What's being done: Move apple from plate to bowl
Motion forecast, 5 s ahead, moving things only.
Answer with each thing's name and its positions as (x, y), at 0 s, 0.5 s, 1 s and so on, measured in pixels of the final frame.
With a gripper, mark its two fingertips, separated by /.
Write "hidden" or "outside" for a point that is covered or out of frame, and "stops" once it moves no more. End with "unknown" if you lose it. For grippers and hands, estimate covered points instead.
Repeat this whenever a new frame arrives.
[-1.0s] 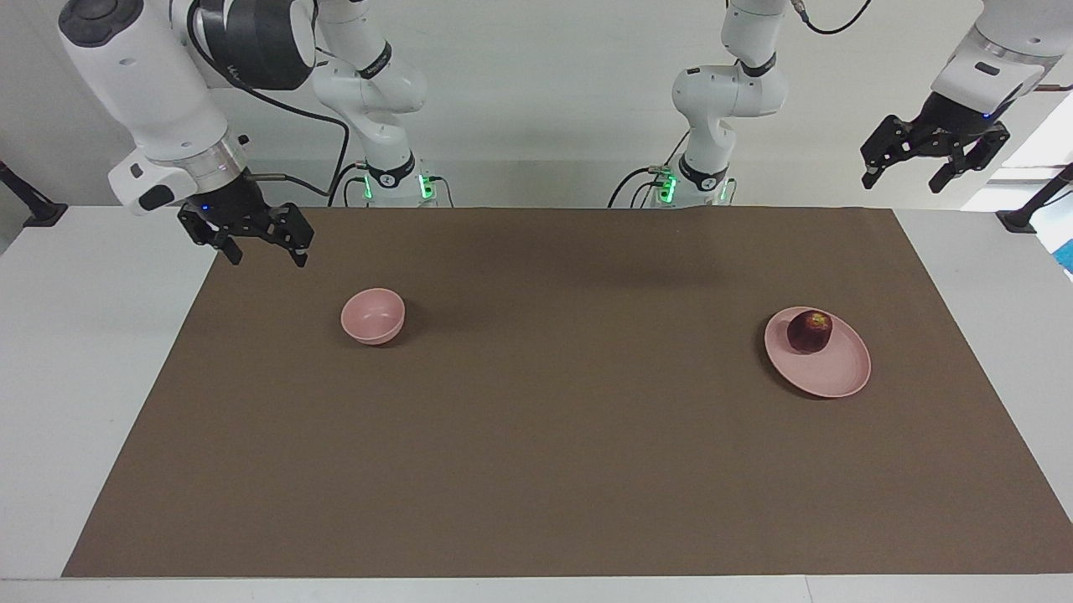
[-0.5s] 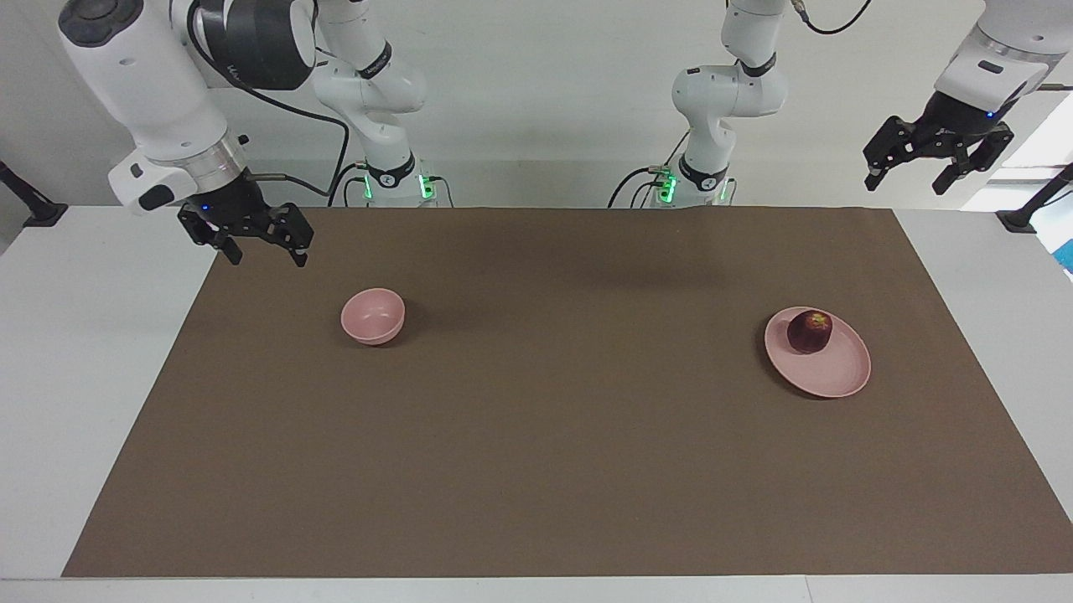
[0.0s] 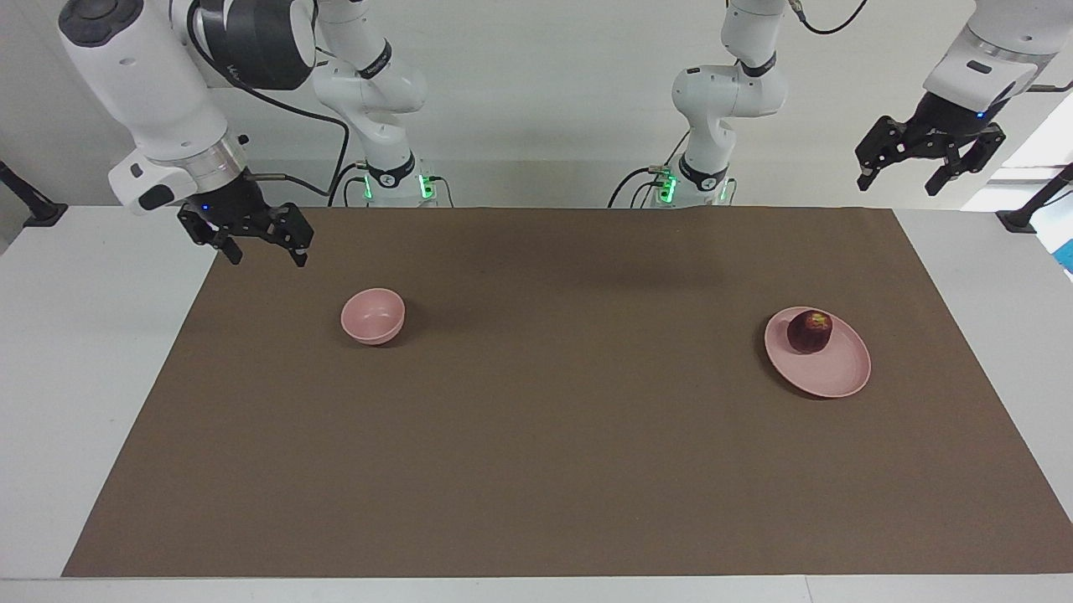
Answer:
dark red apple: (810, 330) (810, 330) (810, 330) (810, 330) (810, 330) (811, 331) (790, 325) (730, 314) (659, 305) (618, 298) (611, 296)
robot's left gripper: (865, 186)/(929, 190) (851, 218)/(912, 223) (836, 269)/(890, 273) (815, 298)/(866, 302) (796, 328)/(839, 330) (805, 332)/(835, 334) (806, 322)/(838, 325) (698, 307)/(726, 315) (614, 293)/(640, 302) (605, 290)/(630, 299) (605, 290)/(631, 299)
robot's right gripper: (241, 259)/(301, 262) (241, 259)/(301, 262) (241, 259)/(301, 262) (241, 259)/(301, 262) (245, 261)/(304, 263) (304, 273)/(358, 272) (383, 296)/(430, 301) (455, 301)/(495, 315) (516, 299)/(550, 318) (546, 298)/(576, 321) (570, 288)/(595, 316)

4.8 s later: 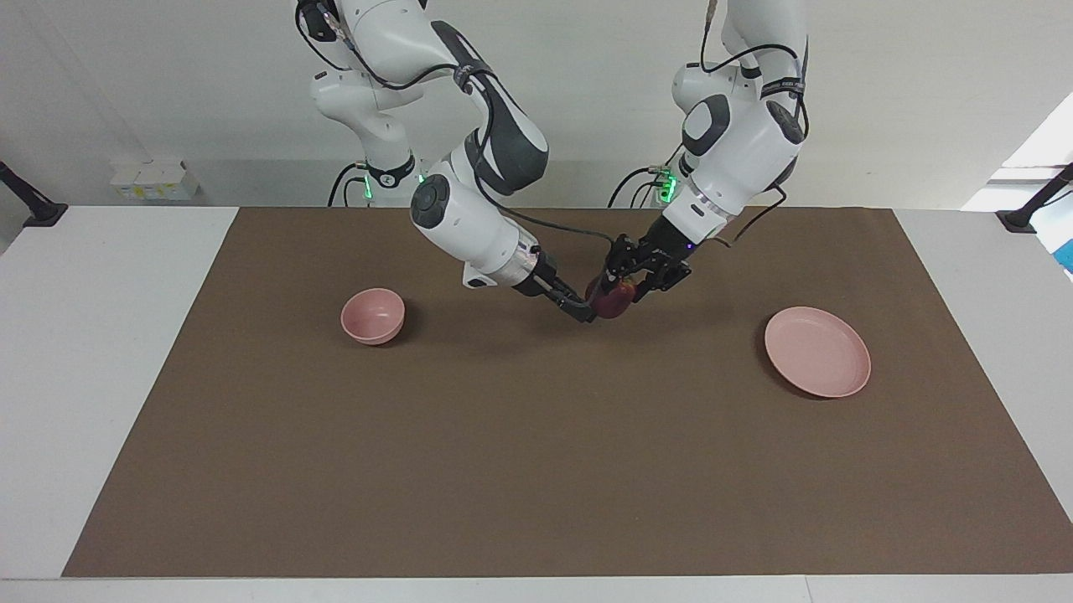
dark red apple: (610, 296) (611, 296) (612, 296) (612, 296) (582, 304) (520, 316) (425, 320) (397, 317) (379, 314) stops
robot's left gripper: (605, 290)/(631, 299) (605, 290)/(631, 299) (605, 290)/(631, 299) (605, 291)/(631, 299) (607, 285)/(646, 299) (683, 303)/(734, 311) (787, 247)/(851, 256) (815, 206)/(881, 214) (833, 206)/(899, 212) stops
robot's right gripper: (564, 290)/(591, 316) (577, 287)/(599, 317) (591, 283)/(613, 312) (595, 288)/(612, 310) (559, 304)/(575, 323) (463, 321)/(486, 334) (370, 318)/(396, 326) (354, 319)/(382, 324) (309, 323)/(359, 327) (274, 274)/(331, 280) (254, 242)/(316, 246)

